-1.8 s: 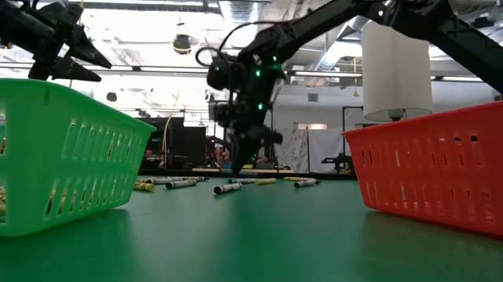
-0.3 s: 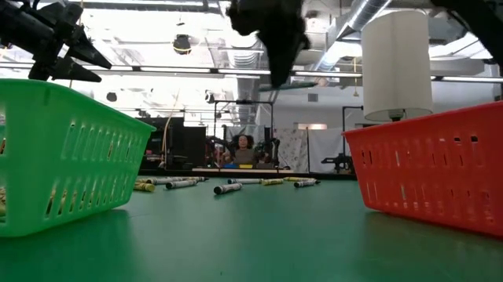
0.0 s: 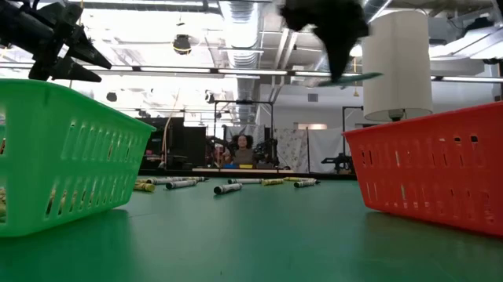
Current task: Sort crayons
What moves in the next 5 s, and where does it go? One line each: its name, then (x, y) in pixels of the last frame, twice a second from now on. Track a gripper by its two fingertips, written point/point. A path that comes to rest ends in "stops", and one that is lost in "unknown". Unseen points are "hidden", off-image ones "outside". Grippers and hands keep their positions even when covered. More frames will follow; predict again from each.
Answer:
blue crayon: (350, 79) (445, 100) hidden hidden hidden hidden hidden hidden hidden hidden hidden
robot's right gripper: (338, 80)/(338, 80) (429, 101)/(429, 101) (472, 135)/(472, 135) (474, 164)/(474, 164) (479, 179)/(479, 179) (476, 179)/(487, 179) (449, 137)/(459, 139) (356, 74)/(362, 80) (306, 71)/(310, 74) (250, 88)/(253, 89) (197, 108)/(199, 108)

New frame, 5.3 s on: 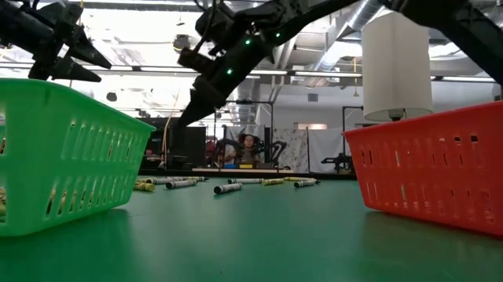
grey-wrapped crayon: (173, 180) (173, 180) (173, 180) (173, 180) (174, 181) (176, 182) (176, 182) (177, 182) (185, 182) (192, 183) (191, 183)
grey-wrapped crayon: (182, 184) (182, 184) (182, 184) (182, 184) (182, 184) (183, 184) (183, 184) (183, 184) (193, 184) (202, 185) (198, 185)
robot's right gripper: (177, 124)/(179, 123) (175, 160)/(178, 158) (187, 163)/(189, 162) (193, 170)/(195, 169) (196, 185)/(198, 184) (190, 155)/(192, 155) (178, 153)/(179, 153) (183, 175)/(184, 174) (185, 162)/(186, 161) (194, 169)/(193, 168) (185, 166)/(184, 165)

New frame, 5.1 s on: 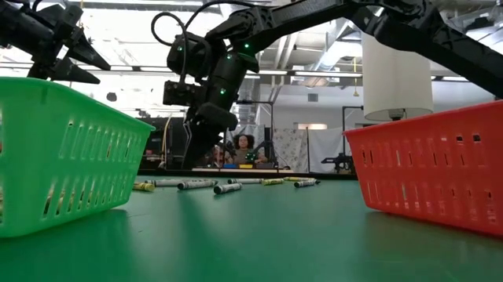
grey-wrapped crayon: (190, 183) (190, 183) (190, 183) (188, 182) (193, 176) (206, 151) (244, 78) (314, 22) (370, 20) (427, 18) hidden
robot's right gripper: (185, 167)/(184, 166) (187, 168)/(186, 167) (190, 179)/(188, 178) (196, 185)/(194, 183) (199, 184)/(199, 184) (207, 149)/(207, 149) (238, 76)/(238, 76) (323, 5)/(323, 5) outside (440, 25)/(440, 25) (459, 46)/(459, 47)

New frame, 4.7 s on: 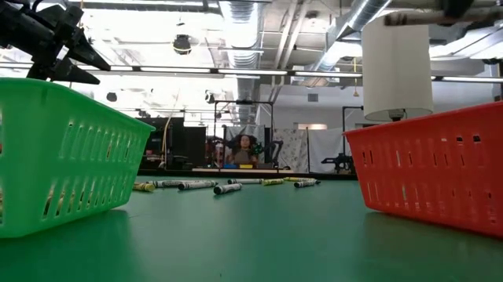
robot's right gripper: (448, 23)/(448, 23) (485, 85)/(485, 85) outside outside/(501, 127) outside/(490, 128) (375, 79)/(368, 84) (306, 103)/(302, 103) (311, 138)/(302, 136) (312, 180)/(298, 176) (316, 195)/(303, 191) (312, 196)/(309, 195)

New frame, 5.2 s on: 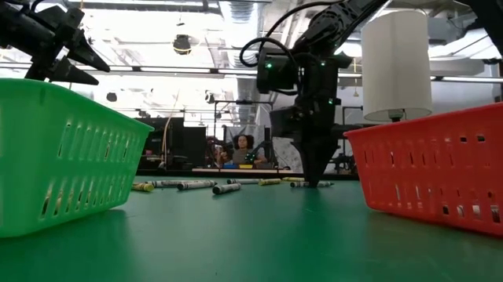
grey-wrapped crayon: (312, 184) (301, 139) (351, 112) (401, 85) (452, 58) (481, 143) (472, 158) hidden hidden hidden hidden
robot's right gripper: (310, 193)/(310, 193) (298, 139)/(298, 139) (353, 110)/(353, 110) (384, 91)/(384, 91) (440, 56)/(440, 56) outside (491, 168)/(491, 168) (501, 192)/(501, 192) (491, 191)/(491, 191) (470, 191)/(470, 191) (482, 213)/(481, 213)

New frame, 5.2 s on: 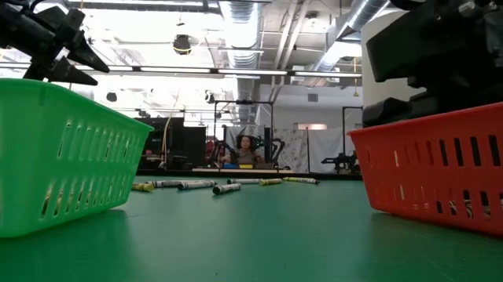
grey-wrapped crayon: (307, 180) (307, 180) (307, 180) (307, 180) (307, 180) (307, 180) (307, 180) (307, 180) (308, 180) (309, 180) (329, 144)
robot's right gripper: (486, 214)/(477, 213) (486, 193)/(459, 192) (433, 108)/(414, 113) (331, 115)/(328, 117) (311, 147)/(315, 147) (308, 168)/(312, 167) (306, 167)/(313, 167) (304, 177)/(313, 176) (310, 186)/(317, 184) (319, 187)/(320, 187) (305, 161)/(306, 161)

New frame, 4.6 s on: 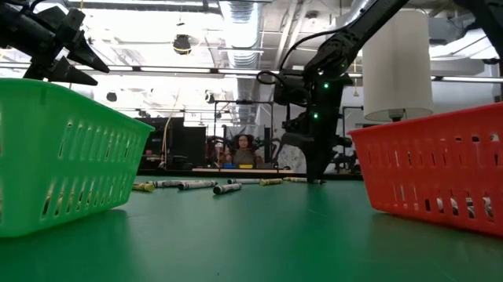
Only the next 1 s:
grey-wrapped crayon: (309, 180) (334, 135) (359, 89)
robot's right gripper: (317, 185)/(318, 185) (308, 152)/(308, 152) (359, 97)/(359, 97)

